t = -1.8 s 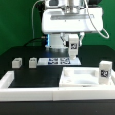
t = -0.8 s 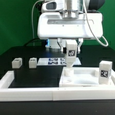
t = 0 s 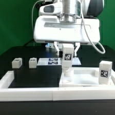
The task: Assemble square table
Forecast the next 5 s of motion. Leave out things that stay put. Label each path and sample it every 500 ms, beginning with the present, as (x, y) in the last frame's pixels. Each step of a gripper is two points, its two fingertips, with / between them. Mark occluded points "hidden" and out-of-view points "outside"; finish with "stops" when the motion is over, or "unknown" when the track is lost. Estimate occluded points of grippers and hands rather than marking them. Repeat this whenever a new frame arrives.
white table leg with tags: (67, 57) (67, 60) (67, 63) (69, 65) (70, 66) (70, 67) (70, 68) (71, 68) (68, 69) (64, 70) (64, 71)
white square tabletop: (87, 79) (87, 79) (87, 79) (87, 79) (87, 79) (87, 79) (87, 79) (87, 79) (84, 79) (83, 79) (83, 79)
white table leg with tags: (105, 73) (105, 73) (105, 73) (105, 73) (105, 73) (105, 73) (105, 73) (105, 73) (103, 73) (102, 73) (102, 73)
gripper: (62, 57)/(71, 57) (62, 58)/(71, 59) (61, 63)/(70, 63) (63, 65)/(72, 66) (63, 65)/(73, 66) (63, 66)/(72, 66) (64, 67)/(73, 67) (65, 68)/(74, 68) (61, 70)/(70, 70) (61, 70)/(70, 70) (55, 70)/(76, 71)

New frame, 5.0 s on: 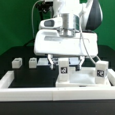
white table leg with tags: (64, 71) (64, 71) (64, 71) (64, 71) (64, 71) (65, 70) (65, 70) (70, 70) (78, 71) (81, 71) (81, 71)
white square tabletop: (83, 79) (83, 79) (83, 79) (83, 79) (84, 78) (84, 78) (84, 78) (80, 77) (70, 77) (67, 77) (67, 77)
white table leg with tags: (102, 73) (102, 73) (102, 73) (102, 73) (102, 73) (102, 73) (103, 73) (102, 68) (92, 63) (88, 62) (88, 62)
gripper: (55, 70)/(76, 71) (55, 66)/(76, 67) (55, 65)/(76, 66) (54, 66)/(76, 64) (52, 67)/(74, 65) (59, 66)/(72, 65) (61, 66)/(70, 65) (65, 66)/(74, 67) (72, 66)/(80, 68) (73, 66)/(82, 68) (73, 66)/(93, 67)

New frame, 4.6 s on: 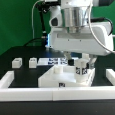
white table leg with tags: (81, 71) (81, 71) (81, 71) (82, 71) (82, 71) (83, 71) (85, 73) (89, 73) (93, 73) (94, 73) (95, 73)
white square tabletop: (67, 77) (67, 77) (67, 77) (67, 77) (68, 77) (68, 77) (70, 78) (72, 79) (75, 80) stops
gripper: (72, 66)/(86, 68) (72, 66)/(94, 67) (73, 68)/(95, 66) (73, 68)/(93, 65) (78, 67)/(88, 66) (78, 67)/(88, 67) (79, 69)/(89, 69) (82, 68)/(89, 70) (85, 68)/(91, 70) (85, 67)/(103, 69) (85, 68)/(107, 67)

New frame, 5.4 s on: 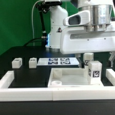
white table leg with tags: (95, 73) (94, 73) (93, 73) (95, 73) (98, 73) (103, 74) (105, 74) stops
white square tabletop: (75, 80) (75, 80) (74, 80) (76, 80) (79, 80) (84, 80) stops
white table leg with tags: (88, 63) (88, 63) (88, 63) (89, 63) (91, 63) (95, 63) stops
gripper: (84, 68)/(107, 67) (84, 68)/(103, 67) (89, 68)/(99, 67) (90, 67)/(100, 67) (92, 67)/(100, 68) (97, 66)/(103, 69) (96, 66)/(105, 69) (94, 66)/(114, 68) (95, 67)/outside (95, 68)/outside (96, 68)/(114, 67)

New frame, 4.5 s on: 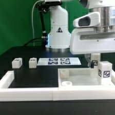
white table leg with tags: (105, 74) (104, 74) (104, 74) (104, 74) (106, 74) (107, 74) (107, 74) stops
white square tabletop: (84, 80) (85, 80) (85, 80) (85, 80) (86, 80) (87, 80) stops
white table leg with tags: (95, 63) (96, 63) (96, 63) (96, 63) (97, 63) (98, 63) stops
gripper: (95, 68)/outside (96, 68)/(114, 67) (100, 68)/(110, 67) (100, 67)/(110, 68) (103, 67)/(111, 68) (106, 66)/(111, 69) (103, 66)/outside (100, 66)/outside (99, 67)/outside (98, 68)/outside (104, 68)/(113, 67)

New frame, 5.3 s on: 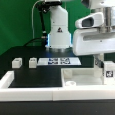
white table leg with tags: (109, 74) (105, 74) (102, 74) (99, 73) stops
white square tabletop: (88, 80) (86, 79) (84, 78) (82, 78) stops
gripper: (104, 68)/(113, 67) (102, 68)/(113, 68) (96, 67)/(106, 68) (90, 66)/(109, 69) (89, 58)/(111, 59) (73, 54)/(94, 55) (68, 57)/(88, 57) (54, 61)/(73, 62) (54, 62)/(73, 63) (51, 68)/(69, 70) (48, 74)/(66, 76)

